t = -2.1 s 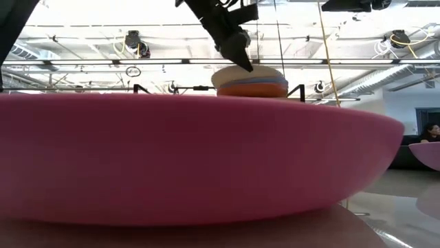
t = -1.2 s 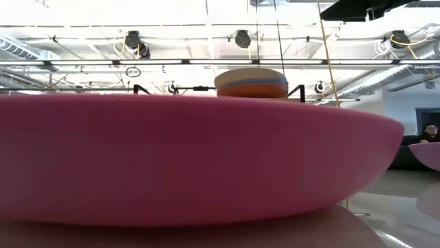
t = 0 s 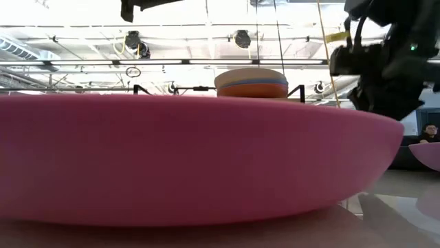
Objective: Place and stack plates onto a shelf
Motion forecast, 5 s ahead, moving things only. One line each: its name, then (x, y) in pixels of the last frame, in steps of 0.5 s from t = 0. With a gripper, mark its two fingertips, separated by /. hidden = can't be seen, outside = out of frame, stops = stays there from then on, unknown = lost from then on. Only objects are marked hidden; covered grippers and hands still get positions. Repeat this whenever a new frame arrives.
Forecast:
black plate: (388, 156) (389, 144) (386, 153) (356, 128) (313, 96) (229, 43) (183, 50) (180, 73) (184, 82) (183, 84) (183, 86)
robot's right gripper: (362, 139)/(356, 139) (365, 148)/(358, 147) (357, 141)/(352, 142) (359, 154)/(358, 154) (329, 62)/(329, 62) (237, 14)/(237, 14) (188, 48)/(188, 48) (179, 75)/(179, 75) (180, 77)/(181, 77) (181, 81)/(182, 80) (180, 79)/(181, 75)

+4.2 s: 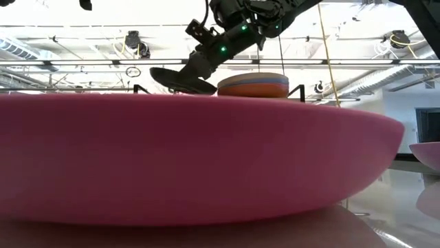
pink plate: (182, 158) (182, 158) (182, 158) (182, 158) (182, 158) (182, 158) (182, 158) (182, 158) (195, 159) (261, 161) (287, 162)
pale peach plate: hidden hidden hidden hidden hidden hidden hidden hidden hidden (135, 19) (166, 38)
robot's left gripper: outside outside outside (147, 14)/(148, 6) (163, 24)/(162, 16) (39, 109)/(25, 102) outside outside outside (86, 78)/(86, 78) (155, 37)/(155, 37)
robot's right gripper: (179, 76)/(179, 75) (182, 83)/(183, 81) (183, 57)/(184, 53) (246, 6)/(241, 8) (309, 19)/(293, 24) (336, 39)/(316, 44) (338, 39)/(317, 45) (332, 31)/(311, 36) (335, 39)/(314, 45) (340, 53)/(319, 58) (328, 35)/(308, 42)

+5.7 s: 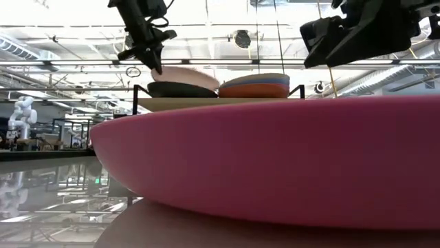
purple plate: hidden hidden hidden hidden hidden hidden hidden hidden (303, 33) (208, 30) (199, 62)
robot's left gripper: (160, 73)/(162, 72) (157, 70)/(164, 67) (151, 13)/(156, 6) (164, 4)/outside (167, 20)/(165, 7) (168, 32)/(167, 19) (168, 32)/(167, 19) (170, 47)/(171, 35) (161, 69)/(163, 60) (161, 73)/(164, 65) (161, 73)/(164, 65)
robot's right gripper: (329, 60)/(309, 64) (329, 61)/(309, 64) (330, 44)/(311, 51) (361, 17)/(339, 30) (439, 84)/(407, 95) outside/(419, 146) outside/(428, 152) (422, 123)/(422, 123) (270, 27)/(270, 27) (220, 33)/(220, 33) (212, 68)/(212, 68)

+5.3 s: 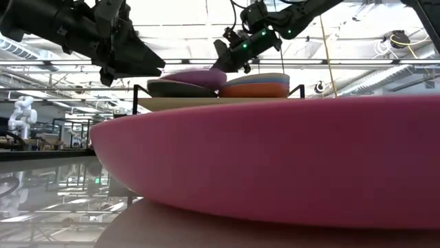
purple plate: (193, 81) (193, 81) (193, 81) (193, 82) (192, 82) (192, 82) (190, 82) (187, 83) (184, 84) stops
robot's left gripper: (162, 73)/(164, 65) (163, 74)/(166, 66) (167, 71)/(170, 64) (171, 73)/(174, 66) (171, 73)/(174, 66) (171, 73)/(174, 66) (171, 73)/(174, 66) (171, 72)/(175, 65) (193, 64)/(196, 53) (199, 134)/(203, 116) (198, 162)/(207, 147)
robot's right gripper: (212, 69)/(214, 70) (224, 20)/(226, 24) (241, 59)/(243, 60) (229, 75)/(231, 74) (225, 70)/(227, 69) (230, 61)/(231, 61) (229, 75)/(230, 74) (219, 77)/(221, 77) (248, 23)/(249, 25) (290, 6)/(289, 10) (299, 12)/(297, 16)

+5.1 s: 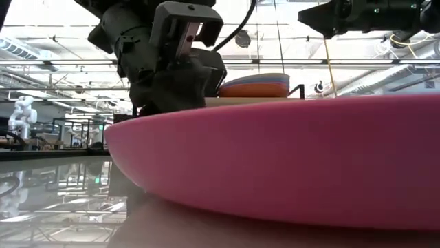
pink plate: (296, 162) (237, 53) (189, 22) (185, 60) (183, 83) stops
robot's left gripper: (197, 162)/(205, 150) (201, 85)/(201, 85) (167, 18)/(167, 18) (166, 58)/(166, 57) (163, 54)/(169, 50) (140, 6)/outside (119, 22)/(120, 18) (109, 47)/(109, 43) (117, 76)/(117, 73) stops
robot's right gripper: (299, 12)/(297, 16) (299, 12)/(297, 16) outside/(300, 5) outside/(303, 4) (305, 6)/(301, 11) (320, 17)/(318, 21) (336, 19)/(333, 24) (334, 42)/(332, 47) (328, 72)/(327, 75) (327, 79)/(328, 81) (328, 78)/(328, 79)

